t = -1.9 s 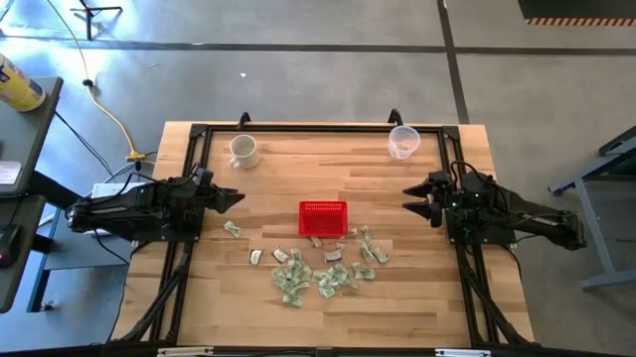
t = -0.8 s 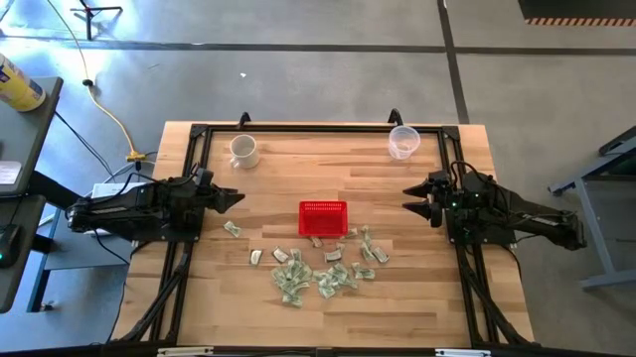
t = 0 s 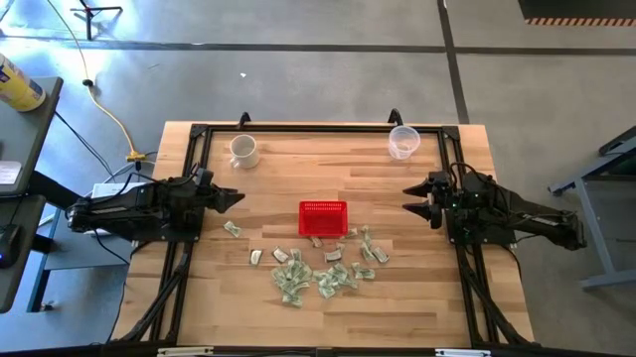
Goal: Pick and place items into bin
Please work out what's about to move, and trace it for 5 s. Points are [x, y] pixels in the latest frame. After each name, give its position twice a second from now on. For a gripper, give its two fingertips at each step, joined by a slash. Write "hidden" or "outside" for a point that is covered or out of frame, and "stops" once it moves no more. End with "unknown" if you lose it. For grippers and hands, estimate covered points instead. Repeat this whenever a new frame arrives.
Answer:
folded dollar bill: [380, 255] [380, 255] [380, 255] [380, 255] [380, 255] [380, 255] hidden hidden hidden [330, 221] [314, 222]
robot's right gripper: [402, 205]/[403, 192] [403, 186]/[407, 177] [428, 150]/[423, 147] [398, 185]/[392, 187] [387, 244]/[396, 239] [384, 255]/[390, 238] [376, 259]/[383, 244] [382, 240]/[383, 239] [371, 225]/[371, 225] [327, 208]/[328, 207] [312, 215]/[320, 205]

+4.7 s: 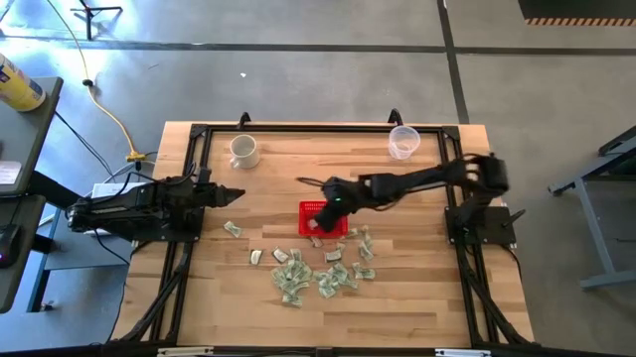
robot's left gripper: [239, 191]/[246, 192] [237, 183]/[245, 183] [248, 191]/[256, 199] [239, 202]/[246, 219] [229, 217]/[232, 237] [234, 216]/[237, 237] [238, 223]/[242, 243] [240, 233]/[246, 252] [230, 221]/[231, 235] [241, 217]/[238, 231] [244, 219]/[242, 228]
robot's right gripper: [322, 214]/[325, 211] [326, 205]/[335, 191] [371, 205]/[382, 193] [379, 240]/[390, 230] [372, 241]/[382, 231] [371, 233]/[379, 221] [368, 207]/[374, 199] [374, 182]/[381, 173] [376, 184]/[381, 173] [383, 182]/[390, 173] [387, 174]/[395, 166]

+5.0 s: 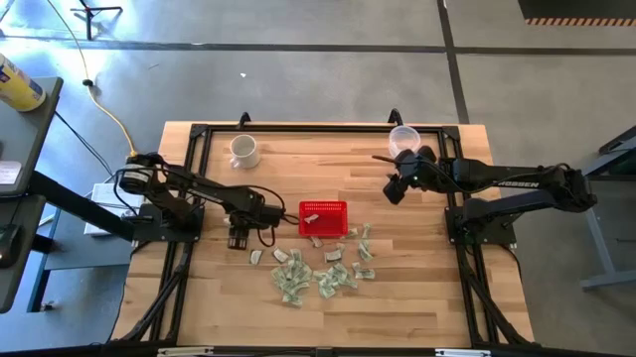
folded dollar bill: hidden [230, 228] [230, 228] hidden hidden hidden hidden hidden [326, 220] stops
robot's left gripper: [244, 219]/[242, 228] [257, 215]/[257, 215] [255, 204]/[256, 212] [233, 222]/[234, 238] [234, 228]/[235, 235] [264, 214]/[264, 214] [316, 205]/[316, 206] [318, 207]/[320, 215] [264, 228]/[266, 243] [249, 248]/[263, 257] [255, 253]/[262, 257]
robot's right gripper: [387, 174]/[395, 166] [390, 170]/[399, 162] [391, 175]/[399, 167] [392, 175]/[400, 166] [391, 174]/[400, 167] [392, 173]/[401, 166] [398, 179]/[406, 171] [387, 205]/[391, 195] [364, 222]/[363, 211] [380, 217]/[382, 206] [388, 215]/[390, 204]

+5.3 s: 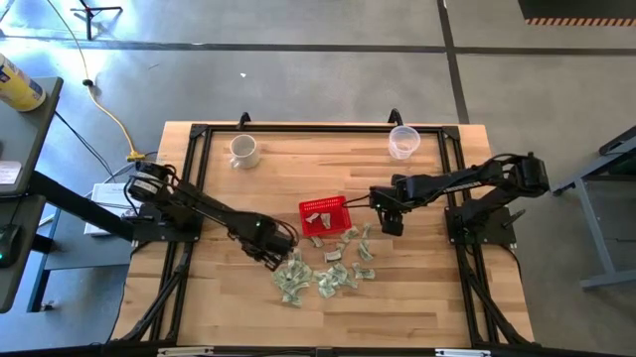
rolled dollar bill: [366, 232] [366, 232] [366, 232] [366, 232] hidden hidden hidden [334, 215] stops
robot's left gripper: [259, 249]/[260, 249] [315, 203]/[315, 204] [318, 210]/[322, 217] [288, 213]/[294, 221] [278, 213]/[285, 221] [278, 213]/[285, 221] [278, 212]/[284, 221] [276, 226]/[282, 233] [274, 236]/[274, 246] [277, 248]/[272, 258] [285, 247]/[281, 257]
robot's right gripper: [388, 214]/[390, 203] [398, 203]/[403, 192] [384, 220]/[387, 209] [373, 236]/[369, 225] [370, 237]/[365, 227] [369, 228]/[369, 227] [360, 204]/[360, 204] [337, 214]/[337, 211] [333, 210]/[332, 194] [357, 231]/[367, 216] [380, 225]/[392, 210]

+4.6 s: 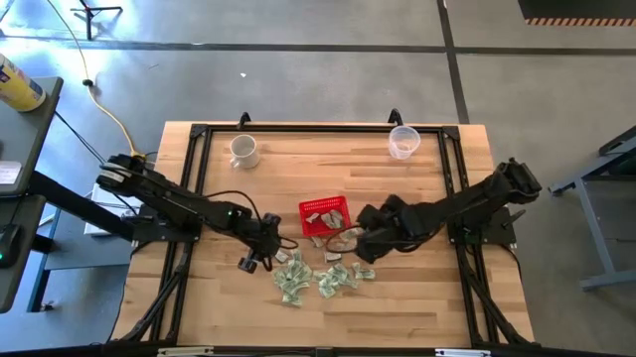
red plastic basket: [325, 216] [325, 216] [325, 216] [325, 216] [325, 216] [325, 216] [325, 216] [324, 214] [321, 210] [319, 199] [319, 199]
folded dollar bill: [312, 218] [312, 218] [312, 218] [312, 218] hidden hidden hidden [311, 216] [309, 211] [307, 199] [307, 199]
rolled dollar bill: [336, 215] [336, 215] [336, 215] [336, 215] [336, 215] [336, 215] [336, 215] [336, 215] hidden [330, 200] [330, 200]
folded dollar bill: [328, 220] [328, 220] [328, 220] [328, 220] [329, 220] [330, 220] [330, 220] [330, 220] hidden [324, 203] [324, 203]
folded dollar bill: [338, 221] [338, 221] [338, 221] [338, 221] [338, 221] [338, 221] [338, 221] [338, 221] hidden hidden [330, 207]
folded dollar bill: [280, 255] [280, 255] [280, 255] hidden [321, 219] [321, 219] [321, 219] [320, 217] [318, 212] [314, 201] [314, 201]
robot's left gripper: [278, 248]/[273, 257] [285, 249]/[281, 257] [287, 240]/[286, 241] [317, 206]/[317, 208] [319, 207]/[320, 211] [287, 204]/[290, 214] [270, 219]/[272, 222] [260, 228]/[262, 232] [256, 228]/[259, 232] [263, 228]/[266, 233] [276, 227]/[277, 232]
robot's right gripper: [365, 230]/[375, 215] [380, 224]/[392, 209] [391, 236]/[402, 223] [390, 238]/[401, 225] [374, 225]/[382, 210] [358, 230]/[362, 216] [350, 237]/[352, 234] [338, 240]/[339, 239] [322, 229]/[322, 229] [328, 242]/[328, 240] [365, 257]/[368, 244]

